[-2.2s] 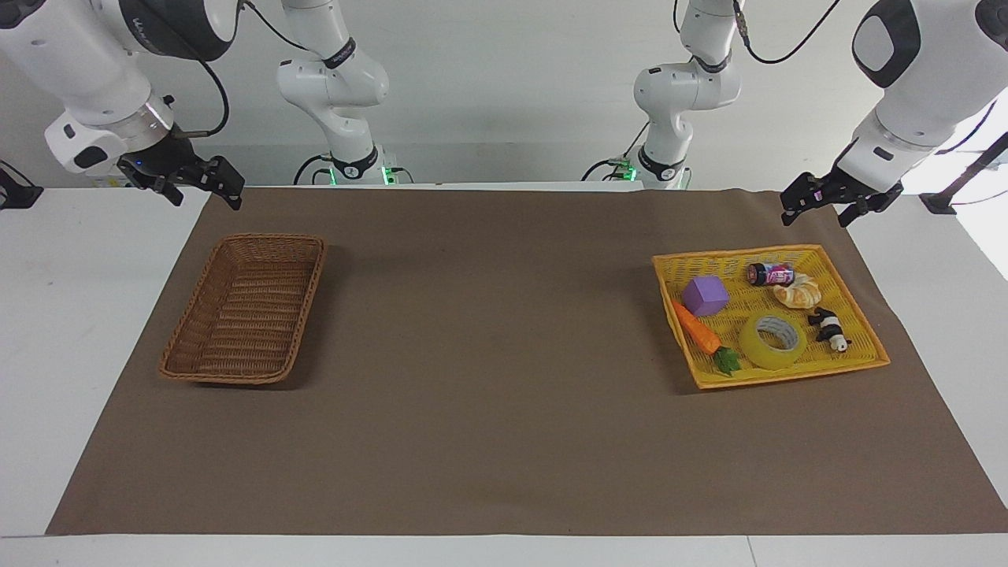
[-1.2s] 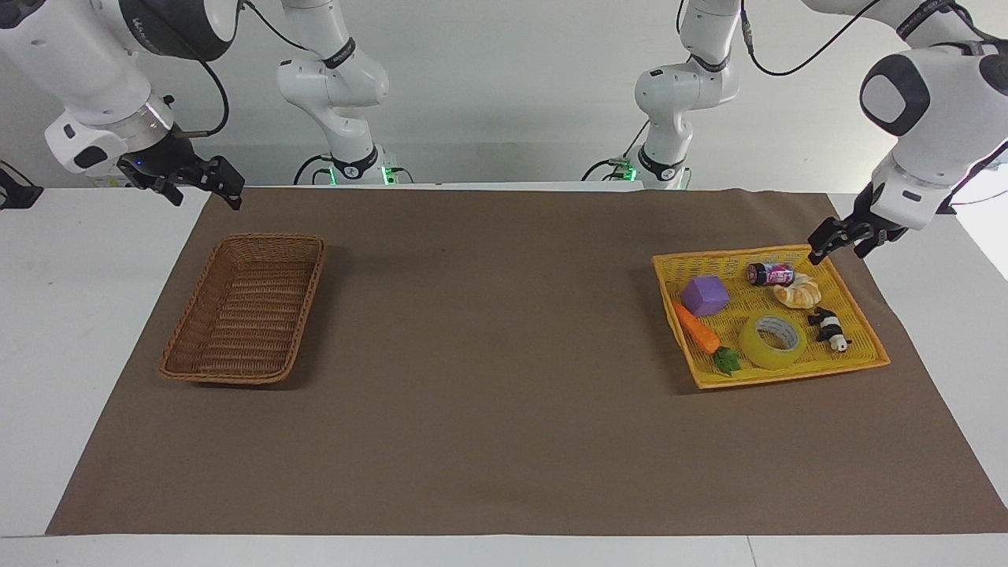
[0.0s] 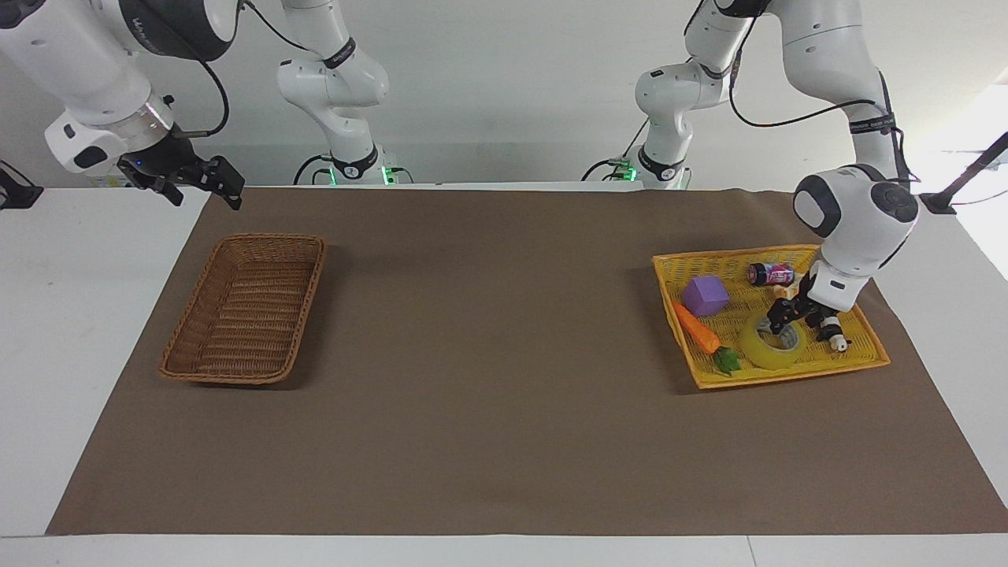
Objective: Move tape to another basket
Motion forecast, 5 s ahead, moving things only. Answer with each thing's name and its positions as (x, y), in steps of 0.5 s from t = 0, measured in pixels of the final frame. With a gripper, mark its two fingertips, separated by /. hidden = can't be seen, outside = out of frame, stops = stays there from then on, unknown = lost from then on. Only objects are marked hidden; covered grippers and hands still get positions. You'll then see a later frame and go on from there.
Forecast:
yellow tape roll: (772, 340) (773, 337) (786, 325) (702, 300) (574, 271) (524, 255) (531, 259) (539, 259) (545, 257) stops
robot's left gripper: (777, 332)/(810, 325) (780, 340)/(794, 337) (801, 337)/(811, 335) (729, 312)/(739, 310) (557, 270)/(568, 269) (542, 266)/(553, 265) (545, 267)/(555, 266) (549, 269)/(559, 268) (565, 265)/(576, 263) stops
robot's right gripper: (181, 201)/(236, 205) (181, 201)/(236, 205) (181, 201)/(236, 205) (181, 201)/(236, 205) (181, 201)/(236, 205) (227, 212)/(272, 201) (351, 271)/(370, 249) (470, 304)/(491, 285) (499, 294)/(522, 275) (502, 291)/(525, 273) (515, 282)/(539, 262)

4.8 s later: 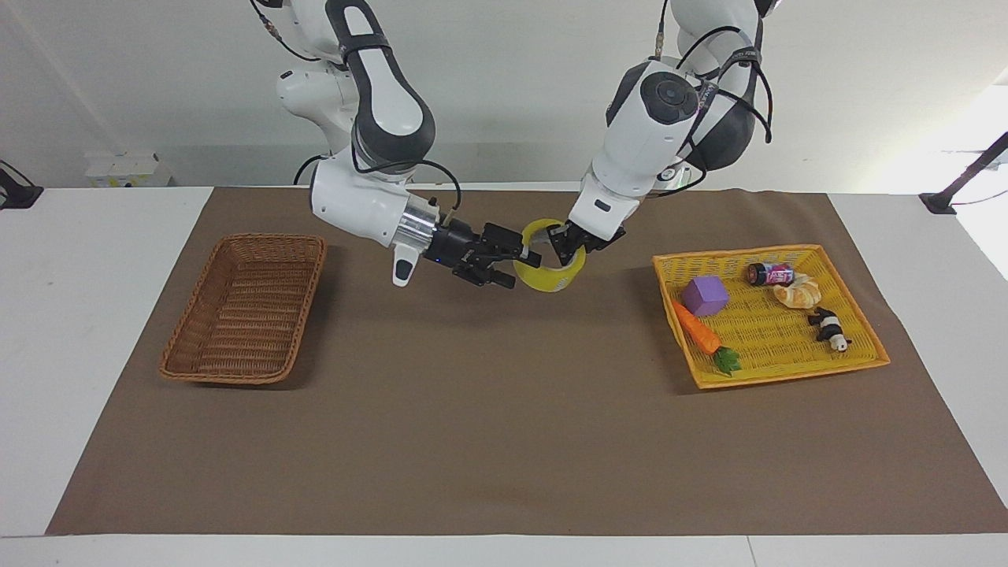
yellow tape roll: (548, 255) (548, 255) (547, 254) (545, 254) (533, 257) (458, 261) (313, 273) (262, 282) (261, 291) stops
robot's left gripper: (563, 263)/(574, 262) (563, 263)/(574, 262) (563, 263)/(573, 261) (559, 262)/(576, 259) (612, 232)/(656, 226) (775, 248)/(818, 239) (829, 243)/(870, 235) (822, 242)/(864, 234) (801, 238)/(850, 231) (800, 232)/(850, 226) (789, 234)/(839, 228)
robot's right gripper: (515, 283)/(539, 263) (517, 282)/(539, 264) (530, 272)/(545, 260) (529, 272)/(543, 260) (517, 274)/(532, 262) (455, 281)/(469, 268) (293, 292)/(303, 280) (240, 296)/(249, 284) (246, 305)/(256, 294) (246, 306)/(259, 294) (226, 310)/(251, 290)

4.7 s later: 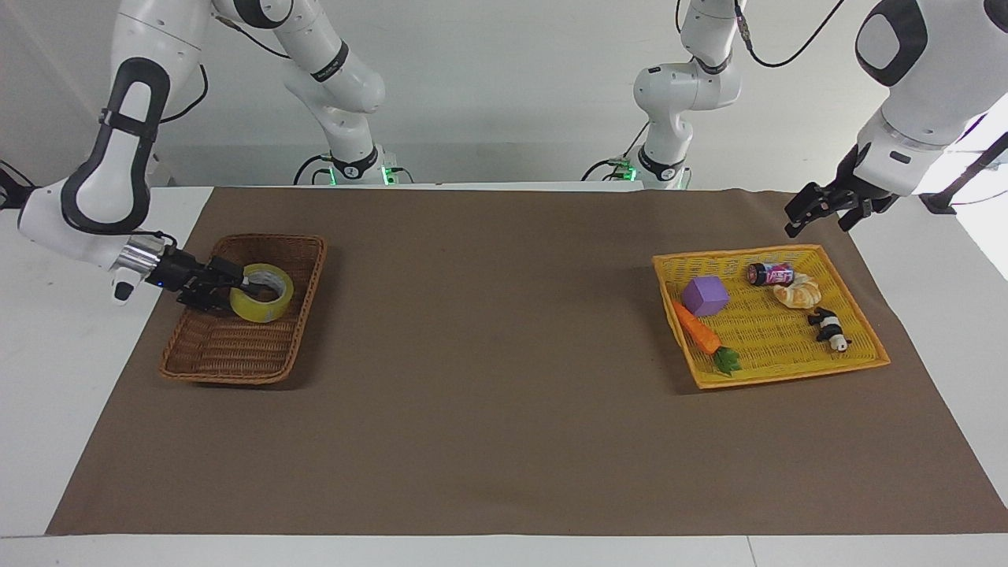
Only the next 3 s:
robot's right gripper: (242, 308)/(259, 293) (206, 309)/(238, 288) (163, 283)/(210, 265) (168, 198)/(223, 193) (172, 187)/(231, 186) (167, 187)/(226, 188) unknown

